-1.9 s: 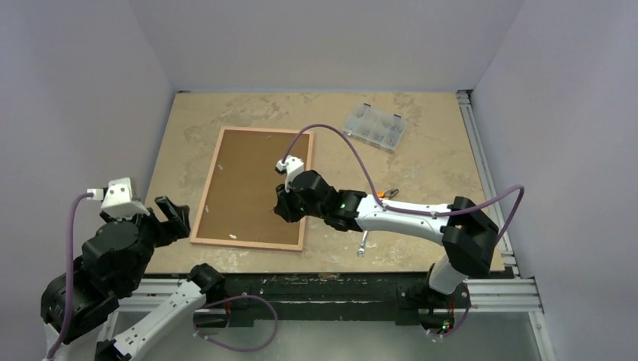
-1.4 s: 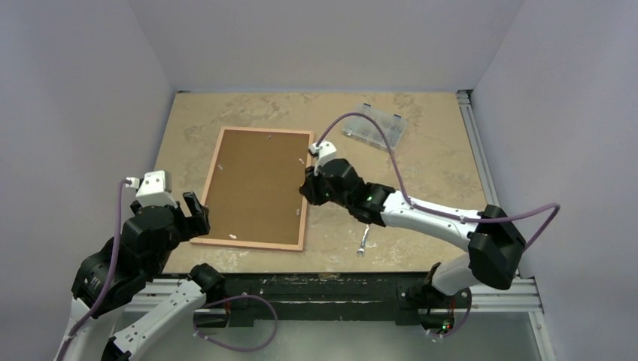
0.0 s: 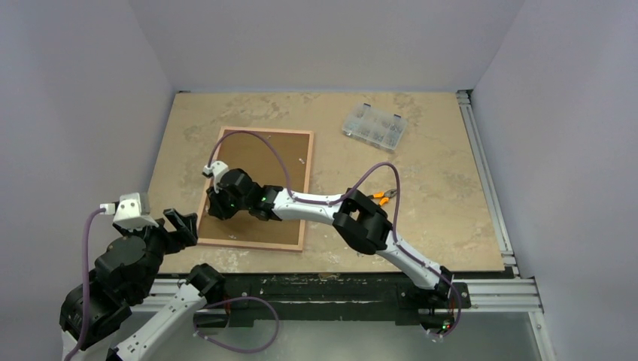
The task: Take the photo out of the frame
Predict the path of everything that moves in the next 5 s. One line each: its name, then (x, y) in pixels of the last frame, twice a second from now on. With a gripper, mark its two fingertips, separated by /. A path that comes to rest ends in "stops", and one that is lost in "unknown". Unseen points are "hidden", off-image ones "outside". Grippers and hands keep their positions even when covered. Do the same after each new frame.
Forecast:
orange-handled screwdriver: hidden hidden hidden hidden hidden (432, 187) (430, 190) (428, 193) (428, 195) stops
robot's left gripper: (165, 218)/(195, 213) (165, 217)/(195, 212) (165, 217)/(195, 212) (169, 216)/(199, 212) (187, 213)/(215, 209) (227, 204)/(253, 201) (235, 207)/(260, 204) (236, 208)/(260, 205) (236, 209)/(260, 206) (238, 210)/(262, 207) (244, 210)/(268, 208)
robot's right gripper: (211, 213)/(214, 210) (212, 209)/(215, 206) (212, 206)/(216, 203) (216, 203)/(220, 200) (322, 160)/(327, 159) (435, 170)/(437, 174) (425, 183)/(425, 186) (423, 186)/(423, 191) (422, 185)/(422, 196) (420, 192)/(423, 208) (426, 185)/(437, 202)

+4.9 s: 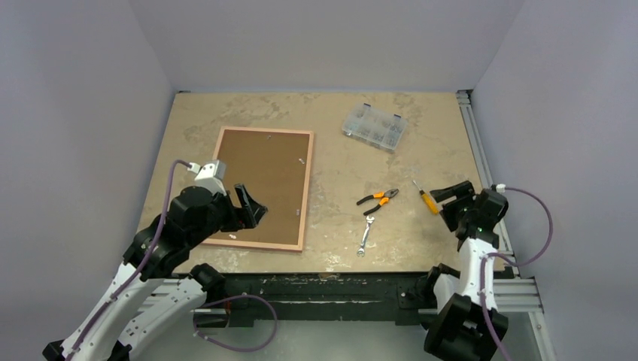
robot's left gripper: (242, 210)/(266, 208) (272, 221)/(296, 223) (270, 223)/(294, 224) (266, 226)/(291, 228) (266, 235)/(291, 239) (273, 234)/(299, 251) (297, 235)/(314, 260) (294, 232)/(315, 256) (293, 233)/(312, 256) (290, 231)/(307, 248) (292, 232)/(298, 238)
robot's right gripper: (431, 191)/(439, 210) (326, 197)/(342, 199) (303, 204)/(318, 207) (303, 199)/(314, 201) (304, 200)/(308, 200) (307, 202)/(310, 202) (311, 200)/(314, 200) (312, 198)/(315, 198) (311, 199)/(314, 199) (311, 198)/(315, 199) (306, 189)/(310, 189)

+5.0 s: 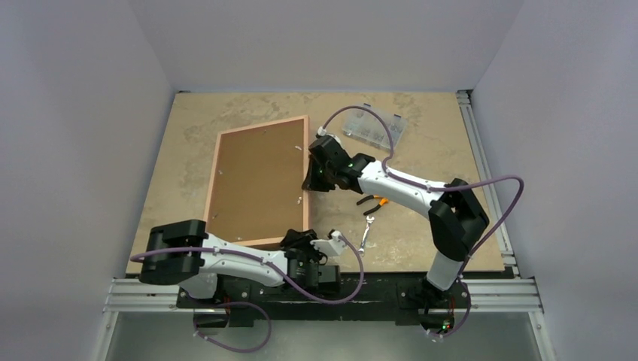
pink wooden picture frame: (259, 182) (254, 178) (250, 175) (251, 173) (257, 166) (282, 133) (299, 114) (286, 127) (279, 156) (279, 163) (281, 171)
photo with white borders: hidden hidden hidden hidden hidden hidden hidden (283, 130) (279, 156) (279, 163) (281, 171)
brown backing board: (259, 182) (254, 178) (250, 175) (251, 173) (257, 166) (281, 134) (296, 117) hidden hidden hidden hidden
robot's left gripper: (291, 231)/(297, 237) (280, 224)/(287, 231) (273, 221)/(282, 228) (273, 221)/(283, 228) (258, 209)/(287, 222) (223, 204)/(252, 210) (220, 176)/(252, 175) (218, 170)/(252, 164) (164, 182)/(199, 169) (161, 197)/(197, 185) (171, 200)/(208, 189)
robot's right gripper: (305, 187)/(309, 188) (299, 164)/(319, 167) (275, 173)/(294, 177) (272, 171)/(276, 173) (281, 165)/(287, 167) (304, 133)/(312, 131) (312, 117)/(320, 113) (299, 134)/(304, 128) (267, 163)/(269, 158) (262, 178)/(263, 173) (248, 219)/(259, 191)

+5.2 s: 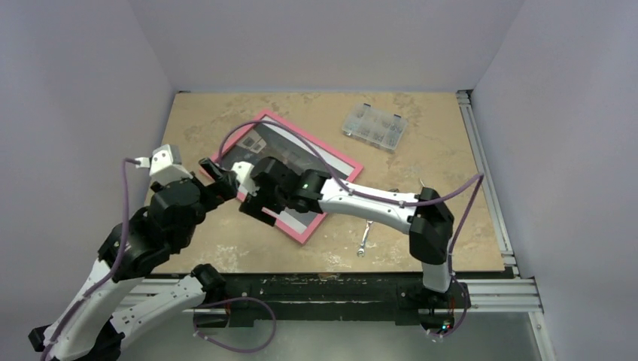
pink wooden picture frame: (282, 175) (282, 175) (282, 175) (284, 171) (285, 166) (293, 162) (301, 158) (302, 158) (300, 158) stops
photo with white borders: (282, 175) (282, 175) (282, 175) (284, 171) (285, 166) (293, 162) (301, 158) stops
robot's left gripper: (199, 188)/(232, 175) (246, 206)/(269, 187) (254, 224)/(275, 203) (262, 213)/(279, 194) (259, 204)/(275, 187) (253, 191)/(271, 177) (256, 175)/(273, 162) (251, 173)/(274, 162) (248, 178)/(271, 169) (243, 163)/(268, 153) (241, 164)/(266, 155)
robot's right gripper: (263, 212)/(275, 184) (325, 160)/(346, 149) (343, 149)/(365, 143) (339, 160)/(358, 152) (347, 161)/(355, 158) (352, 182)/(359, 181) (351, 193)/(357, 193) (340, 196)/(356, 192) (343, 190)/(354, 188) (349, 185)/(355, 184) (350, 176)/(356, 174)

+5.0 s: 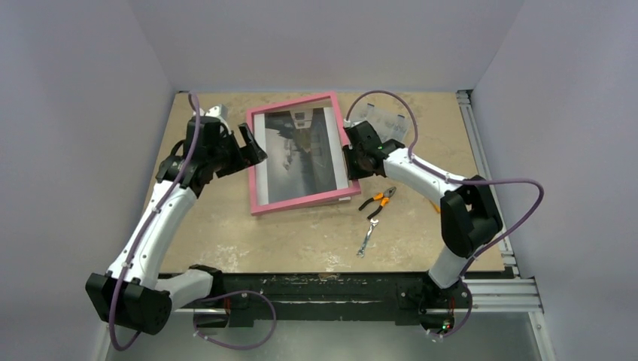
pink wooden picture frame: (299, 153) (256, 166) (219, 176) (207, 181) (201, 184) stops
robot's left gripper: (240, 164)/(265, 155) (231, 167)/(256, 159) (225, 181)/(251, 174) (223, 186)/(249, 180) (225, 185)/(250, 179) (242, 184)/(265, 178) (292, 199)/(316, 195) (299, 193)/(323, 191) (304, 188)/(328, 190) (316, 190)/(337, 204) (326, 185)/(337, 198)
robot's right gripper: (350, 176)/(356, 175) (308, 178)/(315, 177) (268, 199)/(275, 198) (256, 206)/(262, 205) (242, 215)/(252, 214) (291, 196)/(303, 192) (351, 187)/(363, 188) (346, 194)/(355, 197) (346, 193)/(352, 196) (345, 192)/(348, 194) (344, 191)/(347, 193)

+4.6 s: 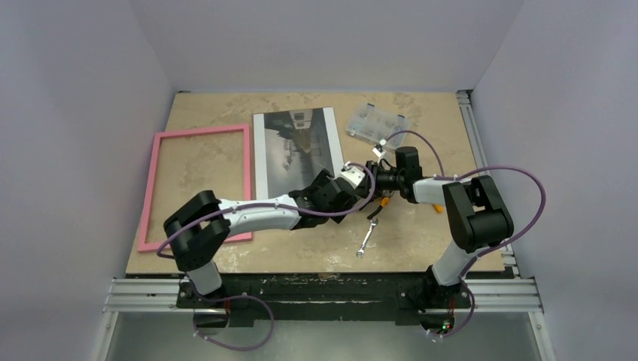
photo with white borders: (299, 158) (299, 158) (299, 158) (299, 158) (299, 158) (299, 158) (299, 158) (299, 158) (303, 158) (316, 159) (334, 160)
robot's left gripper: (320, 190)/(339, 205) (329, 185)/(339, 195) (335, 187)/(337, 189) (334, 186)/(335, 187) (334, 186)/(335, 186) (334, 186)/(335, 186) (334, 186)/(335, 186) (334, 185)/(335, 186) (333, 187)/(333, 188) stops
robot's right gripper: (345, 191)/(348, 193) (344, 191)/(347, 193) (351, 183)/(356, 187) (356, 184)/(361, 189) (346, 189)/(351, 192) (345, 189)/(347, 191) (343, 185)/(345, 187) (336, 187)/(338, 189) (343, 182)/(344, 182) (359, 179)/(360, 179) (381, 170)/(383, 171)

